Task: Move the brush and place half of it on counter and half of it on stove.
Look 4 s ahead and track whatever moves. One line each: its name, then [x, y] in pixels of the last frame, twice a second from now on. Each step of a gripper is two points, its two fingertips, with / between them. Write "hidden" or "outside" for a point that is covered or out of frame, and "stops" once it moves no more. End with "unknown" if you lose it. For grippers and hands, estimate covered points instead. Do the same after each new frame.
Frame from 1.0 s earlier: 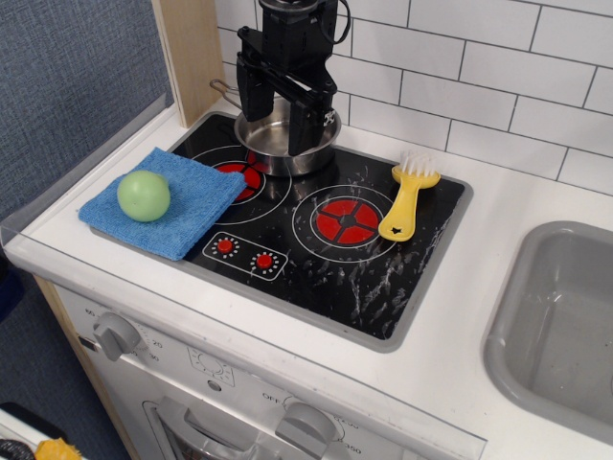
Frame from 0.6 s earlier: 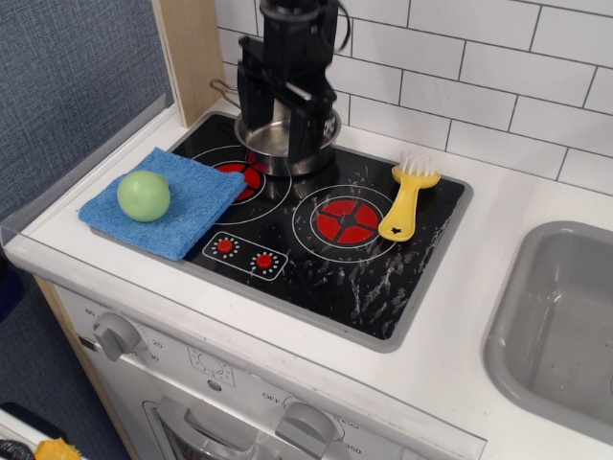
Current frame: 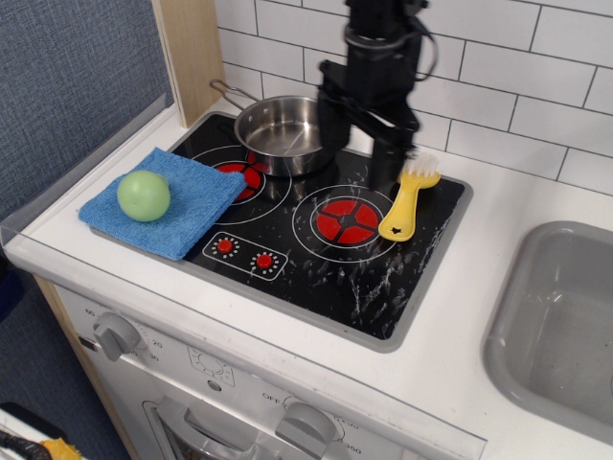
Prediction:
yellow brush: [409, 196] [406, 194] [402, 191] [395, 188] [393, 186] [395, 201] [405, 302] stops
black robot gripper: [330, 150]/[379, 188] [345, 175]/[399, 201] [360, 199]/[419, 214] [368, 202]/[404, 216] [374, 199]/[402, 216] [374, 207]/[403, 225] [369, 300]/[385, 310] [362, 300]/[386, 315] [324, 274]/[393, 320]

